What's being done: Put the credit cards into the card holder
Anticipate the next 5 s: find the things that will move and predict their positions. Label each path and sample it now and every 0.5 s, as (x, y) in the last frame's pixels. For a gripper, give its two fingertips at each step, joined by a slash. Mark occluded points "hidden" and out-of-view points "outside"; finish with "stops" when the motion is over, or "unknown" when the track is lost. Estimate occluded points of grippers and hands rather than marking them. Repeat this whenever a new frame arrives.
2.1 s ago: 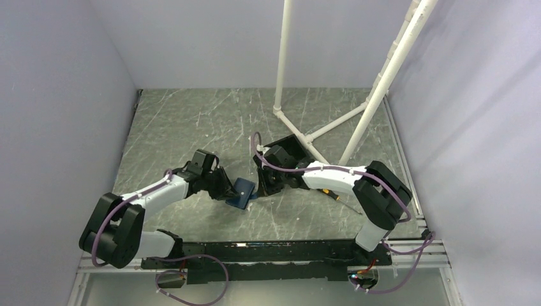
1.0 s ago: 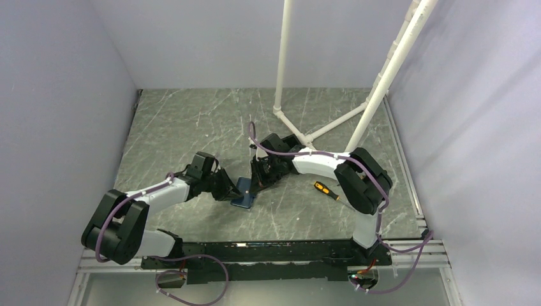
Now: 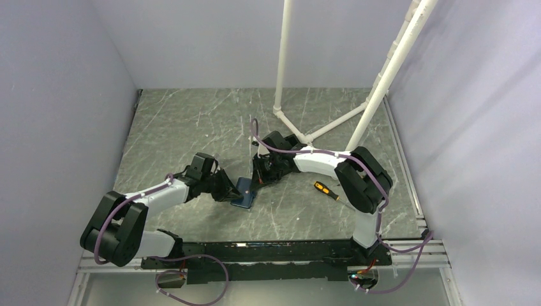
robot's left gripper: (240, 196)/(241, 196) (240, 196)/(241, 196) (240, 196)/(242, 195) (224, 190)/(232, 184) (234, 200)/(240, 196) (235, 199)/(239, 196) (235, 199)/(239, 196) (236, 198)/(240, 196) (236, 197)/(241, 193) stops
robot's right gripper: (250, 189)/(250, 189) (249, 190)/(250, 190) (248, 190)/(248, 190) (246, 189)/(247, 189) (246, 188)/(246, 188) (246, 189)/(246, 189) (245, 190)/(245, 190) (239, 192)/(239, 192) (240, 188)/(241, 188) (246, 187)/(252, 185) (250, 186)/(253, 184)

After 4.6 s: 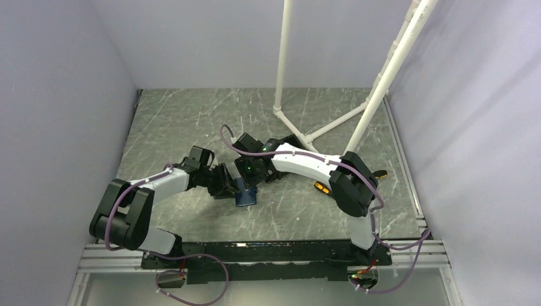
robot's right gripper: (247, 187)/(253, 184) (250, 186)/(254, 184) (250, 187)/(254, 185) (253, 186)/(253, 186) (254, 184)/(254, 184) (249, 186)/(249, 186) (248, 188)/(248, 188) (247, 188)/(247, 188) (246, 189)/(246, 189) (243, 190)/(243, 190) (239, 175)/(244, 174)

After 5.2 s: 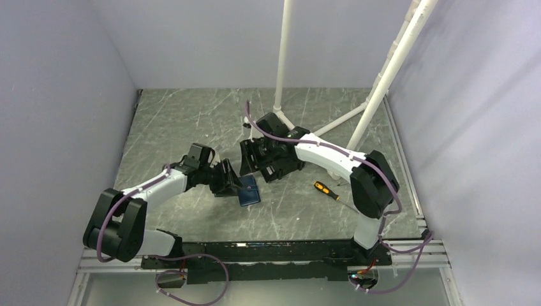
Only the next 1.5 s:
blue card holder: (248, 190) (248, 190) (224, 181) (205, 172)
robot's left gripper: (236, 193)/(244, 188) (217, 179)/(230, 173) (176, 157)/(193, 151) (133, 123)/(161, 121)
robot's right gripper: (241, 174)/(251, 171) (244, 202)/(259, 194) (202, 173)/(219, 164) (272, 107)/(300, 87)

